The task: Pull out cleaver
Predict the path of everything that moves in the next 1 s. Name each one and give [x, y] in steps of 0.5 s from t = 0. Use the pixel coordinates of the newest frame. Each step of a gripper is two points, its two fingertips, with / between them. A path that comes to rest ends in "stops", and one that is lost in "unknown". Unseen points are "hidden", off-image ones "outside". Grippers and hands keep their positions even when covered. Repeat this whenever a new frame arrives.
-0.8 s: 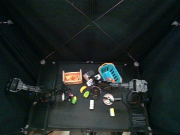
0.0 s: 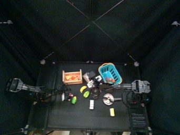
right gripper: [91, 80]/[93, 79] [92, 81]/[94, 79] [94, 82]/[96, 81]

